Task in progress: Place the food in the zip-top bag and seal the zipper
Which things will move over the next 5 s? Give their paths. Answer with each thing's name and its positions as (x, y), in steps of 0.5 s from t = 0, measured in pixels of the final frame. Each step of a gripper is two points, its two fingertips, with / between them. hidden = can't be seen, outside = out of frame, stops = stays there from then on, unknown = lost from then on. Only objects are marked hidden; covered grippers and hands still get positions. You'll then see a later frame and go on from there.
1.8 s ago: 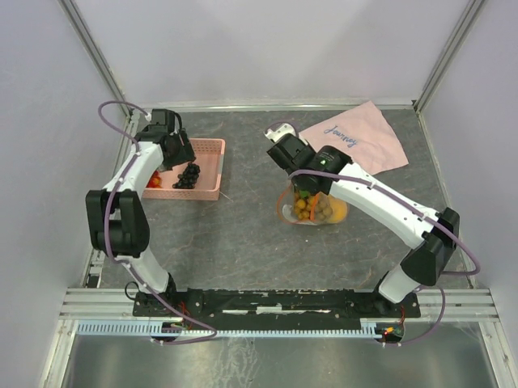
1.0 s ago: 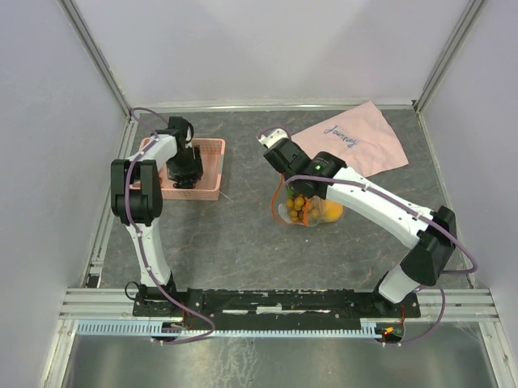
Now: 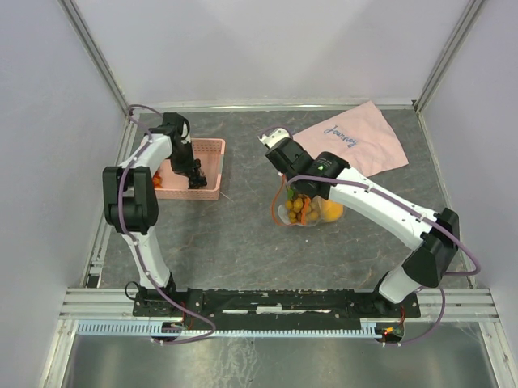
dark grape bunch: (196, 175) (205, 165) (237, 182) (275, 206) (285, 207) (289, 201) (291, 200) (290, 194) (288, 196) (283, 204) (286, 209)
yellow-brown longan bunch with leaves: (301, 207) (302, 207) (302, 207) (302, 208) (301, 210) (300, 212) (296, 213) (290, 209) (290, 210) (293, 213) (294, 213)
robot's left gripper: (193, 176)/(193, 176) (198, 162)/(198, 162) (251, 180)/(251, 180) (276, 206)/(276, 206) (287, 206)/(287, 206) (289, 192)/(289, 192) (295, 193)/(295, 193) (287, 184)/(287, 184) (285, 188)/(292, 184) (276, 195)/(284, 192) (289, 197)/(289, 197)
robot's right gripper: (306, 173)/(306, 173) (306, 173)/(306, 173) (305, 174)/(305, 174) (303, 175)/(303, 175) (302, 177)/(302, 177) (300, 182)/(300, 182) (296, 184)/(296, 184) (291, 185)/(291, 185) (292, 184)/(292, 184) (294, 183)/(294, 183) (291, 186)/(291, 186)

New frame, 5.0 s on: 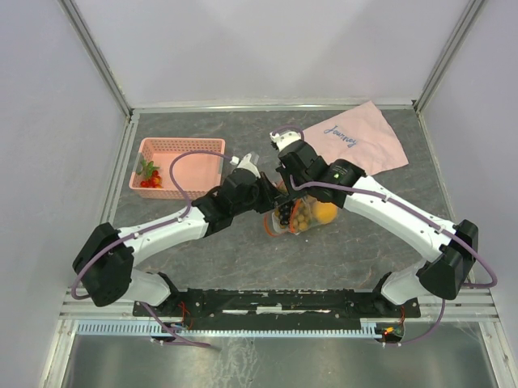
dark grape bunch: (286, 209) (289, 201) (296, 203) (301, 203) (306, 203) (311, 200) (317, 197) (320, 198) (319, 200) (315, 202) (313, 203)
clear zip-top bag with orange zipper: (301, 208) (299, 206) (302, 207) (305, 207) (307, 206) (307, 203) (307, 198) (309, 199) (309, 202) (308, 205) (307, 205)
yellow-brown longan bunch with leaves: (294, 213) (291, 213) (292, 213) (294, 214) (296, 214) (299, 211) (302, 207) (304, 207) (302, 209) (298, 213) (296, 212)
robot's left gripper: (288, 198)/(288, 198) (294, 188)/(296, 187) (279, 186)/(286, 184) (261, 200)/(272, 198) (268, 211)/(279, 210) (270, 213)/(281, 212) (280, 202)/(280, 202) (286, 199)/(286, 199) (285, 203)/(286, 203) (253, 194)/(269, 192) (188, 175)/(209, 166)
robot's right gripper: (291, 186)/(291, 186) (291, 186)/(291, 186) (296, 183)/(296, 183) (298, 182)/(298, 182) (302, 181)/(302, 181) (304, 180)/(304, 180) (317, 176)/(317, 176) (329, 176)/(329, 176) (312, 180)/(312, 180) (307, 180)/(307, 180) (302, 180)/(302, 180)

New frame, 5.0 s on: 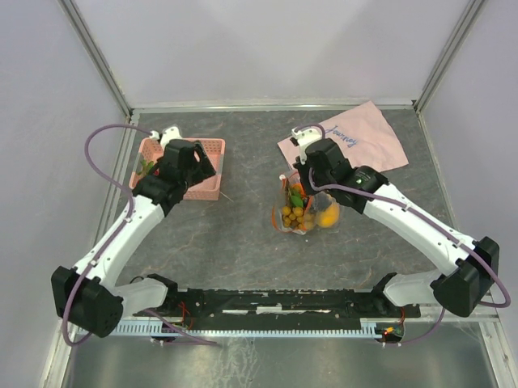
red fruit cluster with leaves: (150, 175) (150, 175) (151, 175) (156, 174) (165, 174) (161, 171) (159, 169) (159, 168) (163, 162) (170, 165) (178, 169)
pink plastic basket: (178, 168) (178, 168) (178, 168) (176, 168) (176, 168) (176, 168) (175, 167) (176, 167) (187, 161) (183, 166) (178, 171)
robot's left gripper: (189, 175)/(210, 166) (150, 173)/(168, 161) (142, 179)/(158, 168) (150, 176)/(165, 168) (161, 177)/(175, 169) (153, 171)/(165, 159) (152, 171)/(160, 163) (156, 167)/(156, 167) (160, 159)/(160, 159) (170, 172)/(170, 172) (179, 168)/(179, 168)

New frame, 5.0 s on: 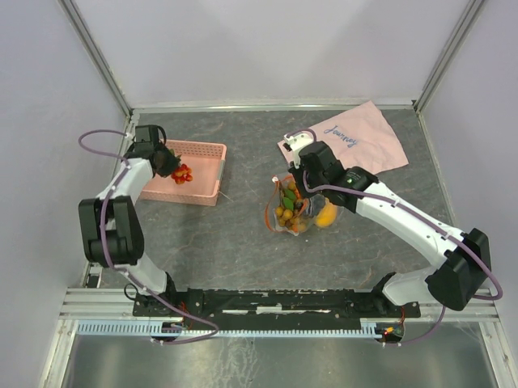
red fruit cluster with leaves: (178, 169) (210, 180) (245, 194) (280, 209) (290, 201) (294, 200) (297, 201) (300, 202) (298, 201) (295, 200) (292, 200)
orange fruit: (325, 215) (326, 214) (327, 214) (327, 214) (327, 215) (326, 222) (325, 227) (325, 225) (323, 222) (320, 221) (316, 221)
robot's left gripper: (179, 167)/(179, 167) (212, 174)/(212, 174) (245, 186)/(245, 186) (281, 203)/(281, 203) (292, 191)/(292, 191) (295, 193)/(295, 193) (304, 196)/(304, 196) (306, 196)/(306, 196) (306, 192)/(309, 192) (292, 189)/(304, 189) (278, 195)/(294, 195)

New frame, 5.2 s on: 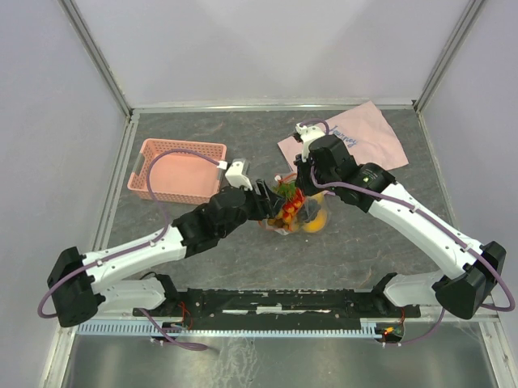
dark grape bunch: (306, 211) (306, 211) (305, 210) (295, 211) (287, 212) (284, 213) (284, 213) (284, 213) (284, 211) (286, 210) (292, 207)
clear zip-top bag with orange zipper: (295, 205) (294, 203) (292, 201) (287, 201) (282, 202) (280, 204) (280, 205) (279, 204) (277, 202) (278, 205) (283, 211)
yellow-brown longan bunch with leaves: (282, 213) (282, 209) (282, 206) (281, 203) (279, 203) (278, 205) (277, 205) (278, 203) (279, 201) (281, 205) (286, 214)
orange fruit: (315, 221) (311, 221) (307, 222) (294, 226) (284, 230) stops
robot's left gripper: (268, 198)/(284, 198) (249, 209)/(259, 209) (265, 209)/(265, 209) (268, 200)/(268, 200) (268, 206)/(268, 206) (262, 206)/(262, 206) (261, 206)/(261, 206) (264, 202)/(264, 202) (267, 206)/(267, 206) (266, 204)/(266, 204) (253, 200)/(259, 198)
robot's right gripper: (297, 183)/(297, 183) (295, 182)/(295, 182) (299, 179)/(299, 179) (298, 180)/(298, 180) (300, 176)/(300, 176) (301, 191)/(312, 187) (306, 200)/(309, 200) (299, 178)/(299, 178) (301, 193)/(310, 190) (294, 206)/(306, 204) (303, 196)/(303, 196)

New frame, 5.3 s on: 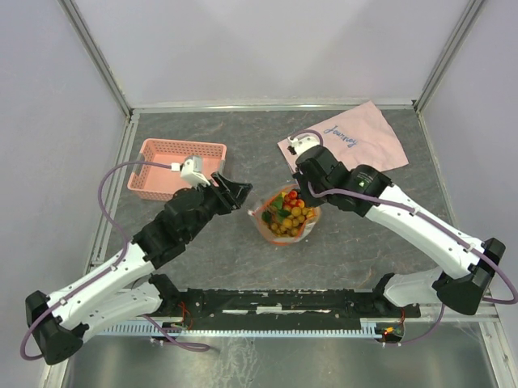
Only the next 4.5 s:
dark grape bunch: (295, 205) (300, 203) (304, 201) (304, 201) (304, 202) (303, 205) (302, 206) stops
clear zip-top bag with orange zipper: (286, 215) (291, 212) (295, 209) (296, 209) (296, 210) (295, 212) stops
yellow-brown longan bunch with leaves: (288, 219) (294, 216) (298, 214) (298, 214) (299, 215) (300, 214) (300, 214) stops
orange fruit: (284, 230) (284, 228) (283, 227) (283, 227) (283, 229) (279, 232) (277, 235) stops
robot's left gripper: (238, 188)/(250, 184) (241, 198)/(255, 198) (241, 210)/(254, 217) (257, 211)/(265, 226) (270, 214)/(272, 222) (271, 219)/(271, 219) (269, 213)/(269, 213) (269, 214)/(269, 214) (267, 210)/(271, 219) (269, 208)/(273, 219)
robot's right gripper: (307, 193)/(307, 193) (313, 188)/(313, 188) (316, 183)/(316, 183) (315, 184)/(315, 184) (315, 184)/(315, 184) (315, 184)/(317, 182) (294, 206)/(302, 196) (277, 219)/(278, 218) stops

